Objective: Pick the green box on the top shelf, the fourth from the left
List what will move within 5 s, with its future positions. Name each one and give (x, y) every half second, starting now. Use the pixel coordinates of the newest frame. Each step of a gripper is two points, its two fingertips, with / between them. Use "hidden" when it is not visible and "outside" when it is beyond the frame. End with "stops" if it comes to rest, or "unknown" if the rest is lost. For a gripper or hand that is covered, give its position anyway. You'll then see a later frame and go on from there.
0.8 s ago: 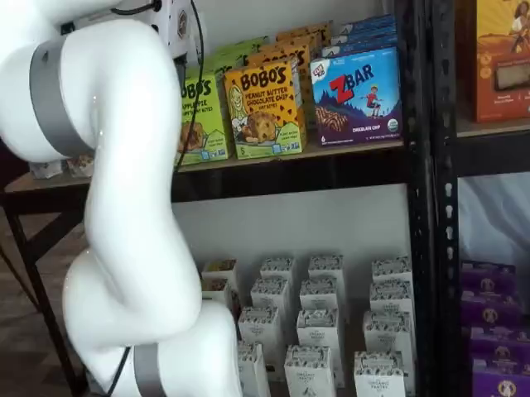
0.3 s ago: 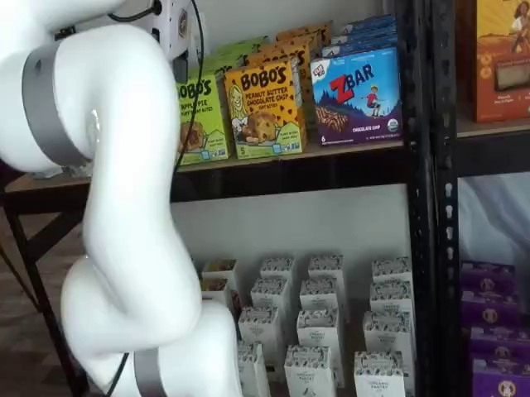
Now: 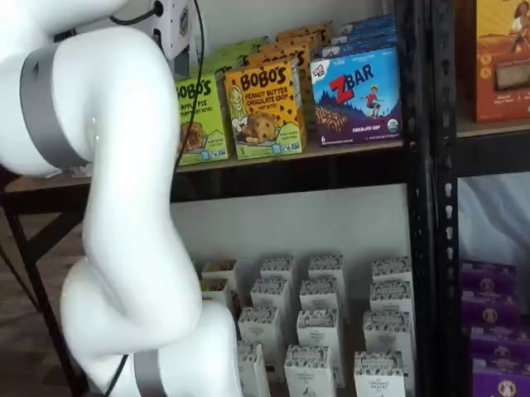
white gripper with black fingers: (183, 79)/(159, 94) (192, 74)/(163, 92) (200, 70)/(168, 89) (205, 70)/(175, 91) (206, 73)/(182, 96) (206, 77)/(188, 101) (206, 80)/(192, 105) (205, 82)/(195, 108) (205, 83)/(196, 109) (205, 85)/(197, 109) (205, 88)/(198, 109)

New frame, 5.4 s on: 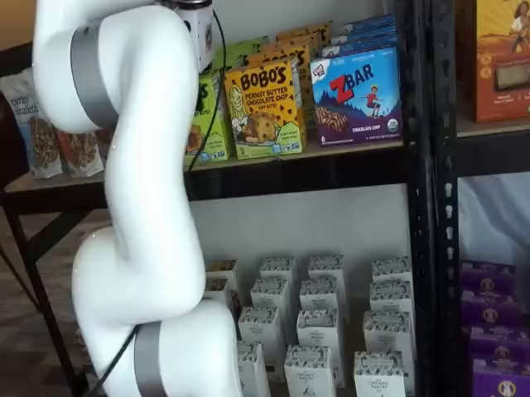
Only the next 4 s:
green Bobo's apple pie box: (198, 118) (198, 118) (198, 118) (198, 118) (198, 118) (195, 114) (191, 107) (186, 102) (187, 102)
white gripper with black fingers: (205, 91)/(200, 109) (205, 94)/(200, 108) (205, 97)/(201, 108) (205, 98)/(201, 108) (205, 98)/(201, 107) (203, 93)/(198, 102) (198, 85)/(191, 94) (193, 79)/(186, 87) (195, 79)/(187, 88)

